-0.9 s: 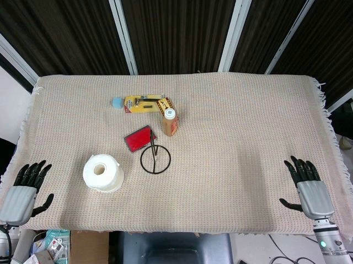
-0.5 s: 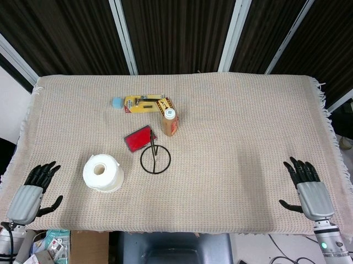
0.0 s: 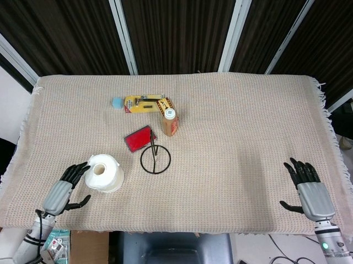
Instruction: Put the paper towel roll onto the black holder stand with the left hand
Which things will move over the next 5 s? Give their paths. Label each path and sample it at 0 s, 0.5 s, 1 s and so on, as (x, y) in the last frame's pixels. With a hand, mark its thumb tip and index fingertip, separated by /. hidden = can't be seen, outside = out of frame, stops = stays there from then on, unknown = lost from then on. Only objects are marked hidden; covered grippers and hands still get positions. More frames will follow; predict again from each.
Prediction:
white paper towel roll: (104, 173) (106, 171) (109, 169) (107, 167) (90, 151) (116, 132) (145, 122) (150, 126) (154, 133) (155, 153) (155, 153)
left robot hand: (90, 195)/(90, 166) (100, 188)/(98, 159) (106, 181)/(102, 153) (104, 176)/(99, 151) (87, 166)/(74, 140) (111, 151)/(96, 118) (142, 139)/(133, 107) (147, 144)/(140, 112) (150, 149)/(144, 115) (146, 153)/(141, 119) (71, 184)/(69, 157)
right robot hand: (280, 202)/(284, 163) (281, 201)/(285, 162) (280, 201)/(285, 162) (280, 202)/(284, 163) (279, 203)/(283, 164) (277, 206)/(279, 167) (280, 204)/(283, 164) (280, 204)/(283, 164) (279, 205)/(282, 165) (279, 206)/(282, 166) (275, 208)/(276, 169)

